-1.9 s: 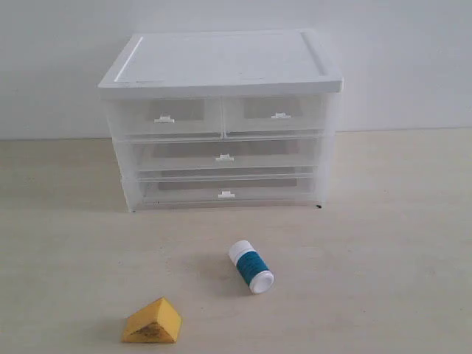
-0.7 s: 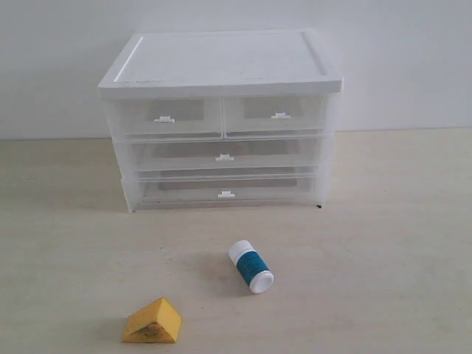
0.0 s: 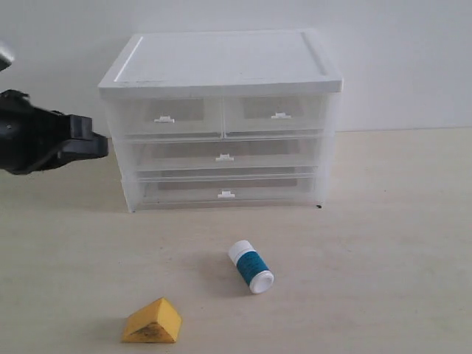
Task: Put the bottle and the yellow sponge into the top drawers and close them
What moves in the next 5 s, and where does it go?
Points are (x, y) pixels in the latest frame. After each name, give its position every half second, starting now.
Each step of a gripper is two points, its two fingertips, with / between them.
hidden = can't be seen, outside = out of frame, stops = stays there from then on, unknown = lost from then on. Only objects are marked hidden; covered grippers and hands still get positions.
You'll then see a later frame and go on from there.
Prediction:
robot's left gripper: (102, 147)/(105, 147) (132, 120)/(135, 120) (141, 120)/(143, 120) (141, 119)/(144, 119) (144, 121)/(146, 121) (144, 122)/(146, 122) (145, 122)/(147, 123) (146, 123)/(148, 124) (146, 124)/(148, 124) (145, 123)/(148, 123) (143, 120)/(145, 120)
robot's right gripper: outside outside outside outside outside outside outside outside (458, 25)/(465, 22) (397, 41)/(398, 29) (325, 99)/(327, 89)

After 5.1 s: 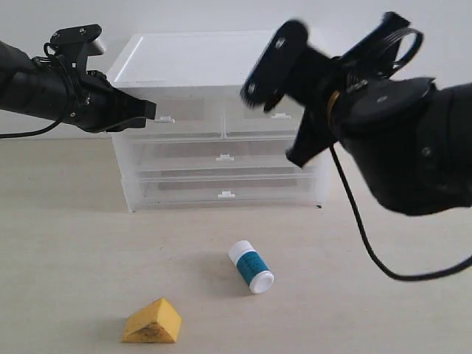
robot's right gripper: (326, 84)/(332, 75) (336, 108)/(345, 111) outside outside outside outside outside outside (349, 58)/(353, 47) (314, 126)/(313, 117) (294, 144)/(298, 112)

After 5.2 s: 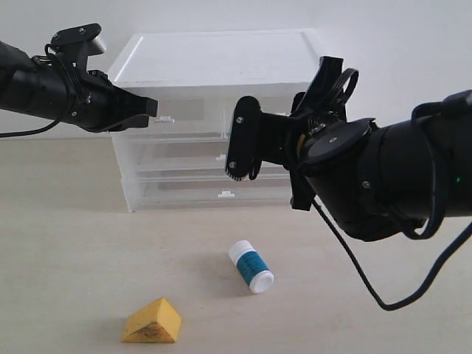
robot's right gripper: (298, 142)/(304, 109) (300, 140)/(306, 106) (266, 165)/(270, 126) (248, 163)/(255, 124) (232, 74)/(250, 34) (285, 80)/(294, 39) (293, 97)/(295, 64) (293, 107)/(296, 76) (288, 127)/(290, 100) (288, 142)/(289, 117) (280, 125)/(283, 99)

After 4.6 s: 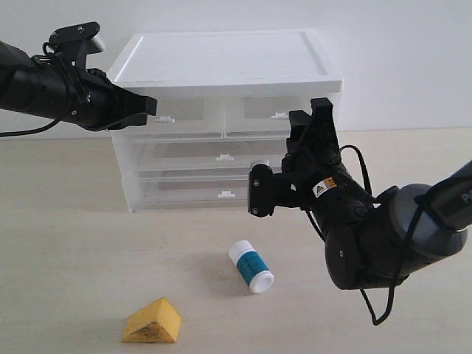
robot's right gripper: (291, 140)/(294, 115) (280, 124)/(283, 99) (277, 121)/(279, 103) (290, 124)/(291, 108) (283, 126)/(284, 110) (279, 122)/(280, 106) (278, 122)/(279, 106) (279, 117)/(279, 116) (281, 114)/(281, 114) (281, 116)/(281, 116) (280, 123)/(280, 122)

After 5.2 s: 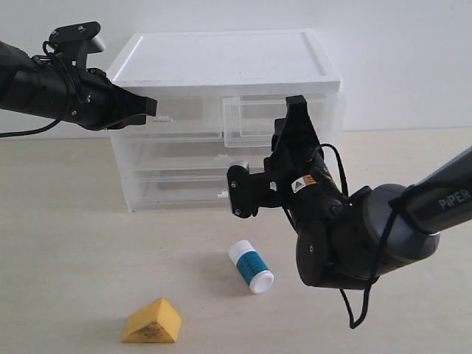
small clear plastic drawer: (280, 118) (280, 118) (280, 118) (280, 118) (279, 118) (279, 117) (279, 117) (279, 118) (281, 122) (280, 127) (285, 131)
robot's right gripper: (283, 125)/(283, 125) (304, 114)/(304, 114) (291, 138)/(291, 114) (283, 135)/(284, 118) (287, 130)/(288, 112) (283, 124)/(284, 111) (283, 122)/(283, 122) (282, 125)/(282, 124) (288, 130)/(289, 129) (282, 139)/(282, 139) (290, 145)/(290, 144)

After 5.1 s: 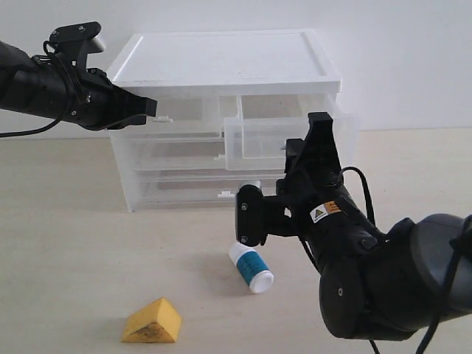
white bottle with teal label: (251, 267) (251, 267) (251, 267) (251, 267) (251, 267) (251, 267) (251, 267) (244, 274) (228, 288) (200, 260) (196, 145)
small clear plastic drawer: (286, 132) (287, 136) (287, 139) stops
robot's right gripper: (293, 146)/(293, 146) (292, 153)/(292, 153) (291, 159)/(293, 150) (303, 186)/(320, 160) (265, 247)/(292, 228) (242, 239)/(269, 226) (235, 238)/(261, 225) (222, 269)/(247, 256) (211, 292)/(232, 279) (175, 293)/(197, 276) (190, 139)/(215, 120)

